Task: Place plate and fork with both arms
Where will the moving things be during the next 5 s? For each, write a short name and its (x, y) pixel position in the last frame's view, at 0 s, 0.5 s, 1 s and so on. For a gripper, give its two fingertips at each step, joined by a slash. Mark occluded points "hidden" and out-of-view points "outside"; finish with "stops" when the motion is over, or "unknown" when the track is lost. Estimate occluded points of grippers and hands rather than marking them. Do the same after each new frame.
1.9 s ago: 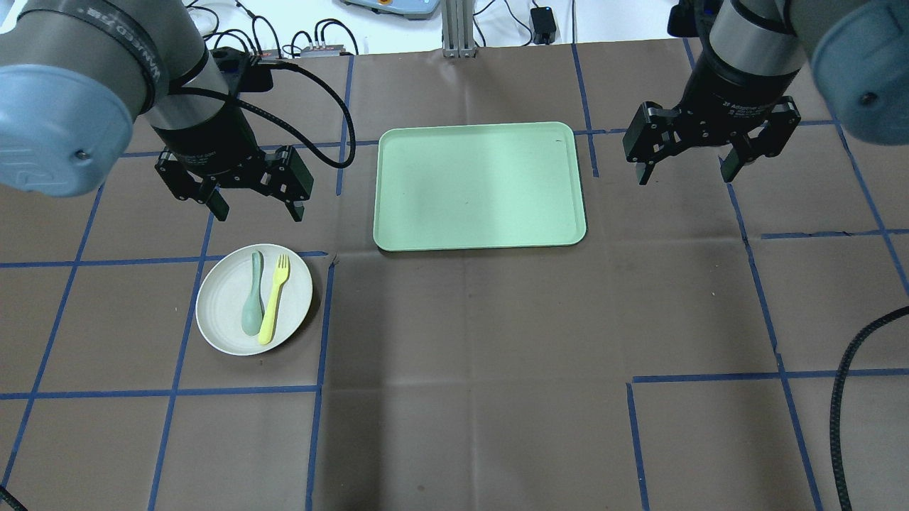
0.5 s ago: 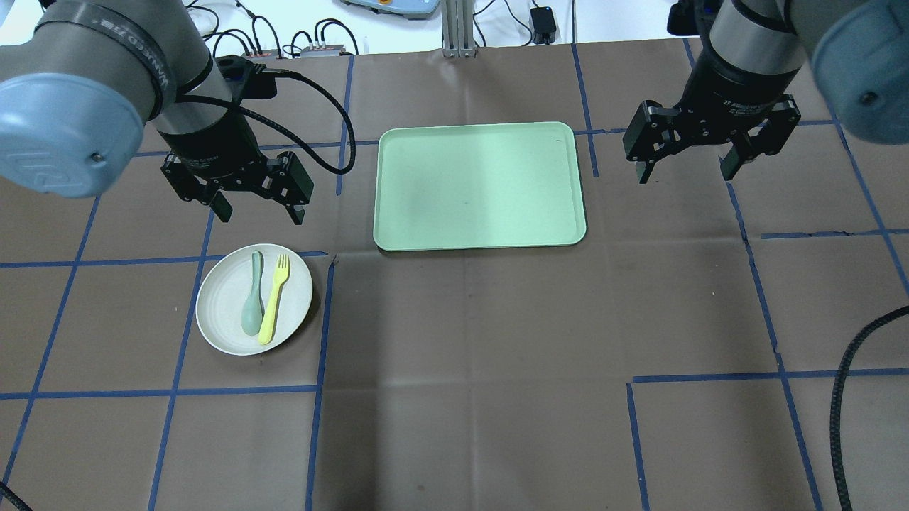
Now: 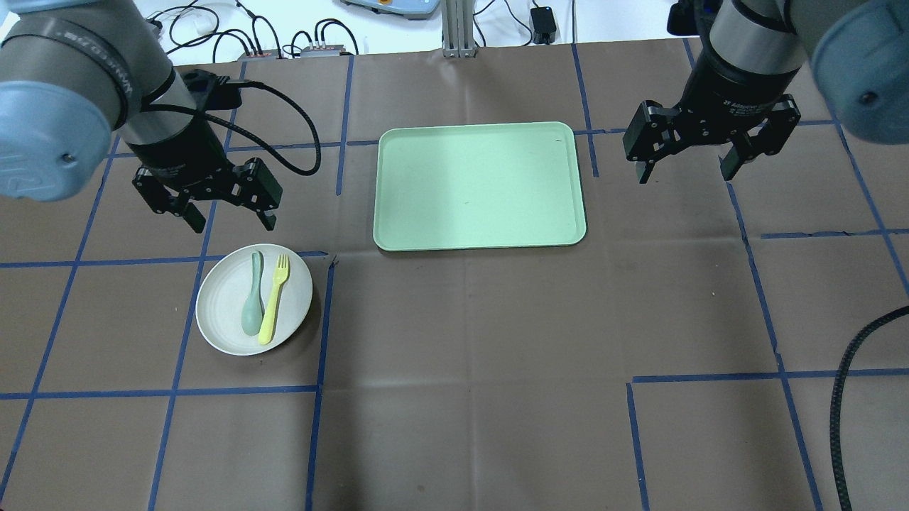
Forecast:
white round plate: (254, 299) (254, 299) (254, 299) (254, 299) (254, 299) (254, 299) (254, 299) (257, 293) (259, 281) (304, 242) (369, 195)
yellow plastic fork: (274, 298) (274, 298) (274, 298) (274, 298) (274, 298) (274, 298) (274, 298) (275, 289) (274, 277) (318, 239) (380, 194)
pale green spoon: (254, 295) (254, 295) (254, 295) (254, 295) (254, 295) (254, 295) (254, 295) (257, 289) (256, 280) (298, 243) (361, 198)
robot's left gripper: (207, 227)/(271, 224) (153, 269)/(209, 267) (149, 296)/(196, 289) (165, 299)/(201, 292) (180, 299)/(206, 292) (193, 303)/(210, 298) (206, 300)/(213, 297) (209, 298)/(212, 297) (216, 284)/(217, 283) (261, 247)/(263, 246) (335, 195)/(337, 194)

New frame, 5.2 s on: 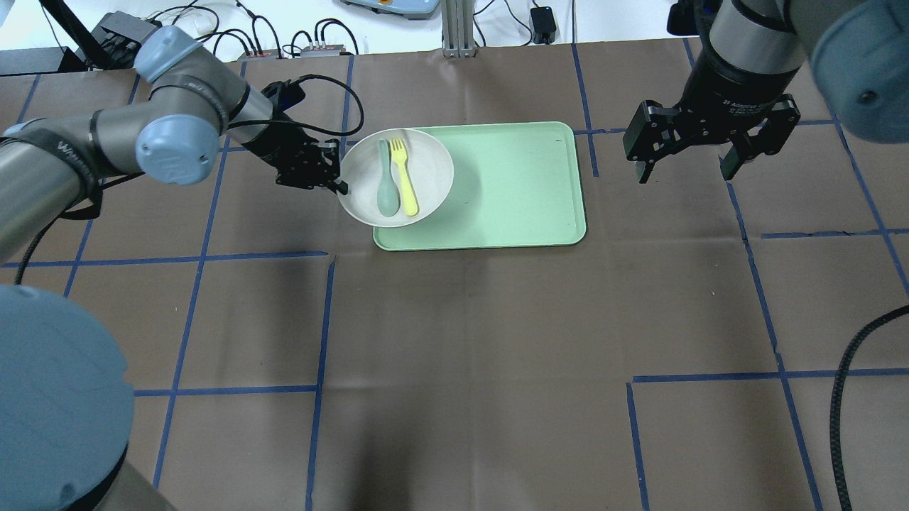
white round plate: (396, 177) (449, 167) (470, 169) stops
yellow plastic fork: (405, 176) (457, 166) (478, 167) stops
pale green spoon: (386, 180) (440, 168) (461, 169) stops
robot's left gripper: (364, 182)/(365, 181) (408, 175)/(410, 174) (422, 173)/(424, 173) (421, 173)/(423, 172) (420, 167)/(422, 166) (418, 168)/(423, 166) (411, 166)/(427, 161) (352, 157)/(407, 150) (272, 181)/(345, 179) (256, 188)/(327, 196) (257, 166)/(326, 179)
robot's right gripper: (644, 176)/(721, 174) (644, 176)/(721, 174) (644, 176)/(721, 174) (644, 176)/(721, 174) (644, 176)/(721, 174) (644, 176)/(721, 174) (644, 176)/(721, 174) (644, 174)/(722, 172) (644, 159)/(722, 158) (624, 140)/(699, 140) (544, 104)/(609, 100)

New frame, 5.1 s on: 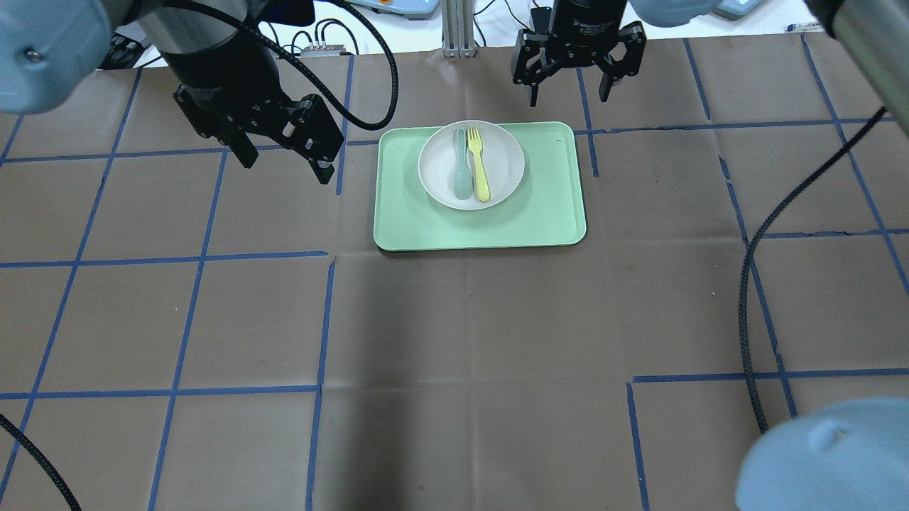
robot's left gripper: (255, 165)/(324, 178) (227, 170)/(298, 180) (229, 185)/(299, 196) (230, 184)/(300, 195) (223, 177)/(297, 184) (218, 178)/(294, 180) (219, 188)/(295, 187) stops
robot's right gripper: (536, 101)/(601, 97) (484, 107)/(541, 104) (474, 121)/(524, 118) (470, 144)/(508, 141) (471, 160)/(499, 157) (474, 166)/(497, 164) (474, 169)/(496, 167) (474, 169)/(496, 167) (480, 168)/(490, 167) (480, 167)/(489, 166) (479, 153)/(488, 152)

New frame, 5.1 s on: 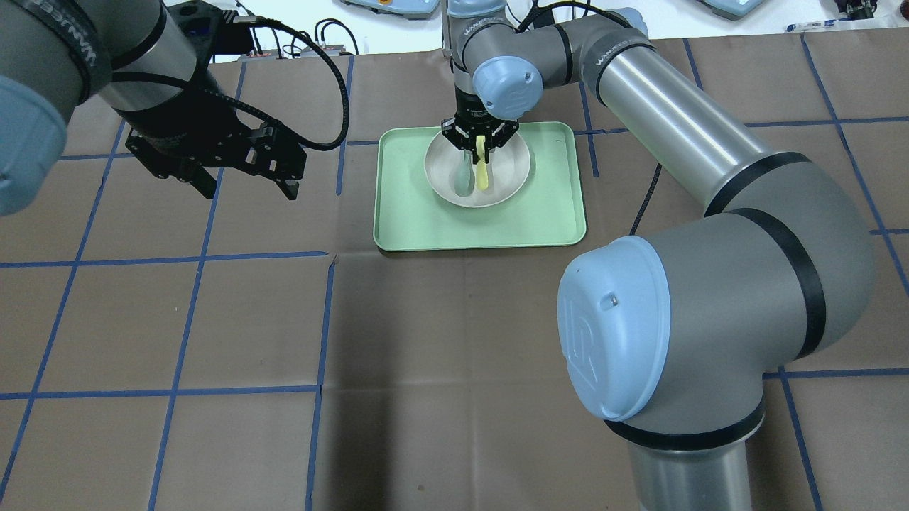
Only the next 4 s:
yellow plastic fork: (480, 153) (501, 145) (539, 150) (561, 166) (560, 168) stops
robot's right gripper: (480, 151)/(489, 151) (499, 150)/(508, 149) (552, 154)/(562, 154) (558, 170)/(567, 170) (555, 175)/(565, 174) (543, 156)/(587, 155) (561, 140)/(616, 138) (601, 150)/(667, 148) (641, 162)/(717, 164)

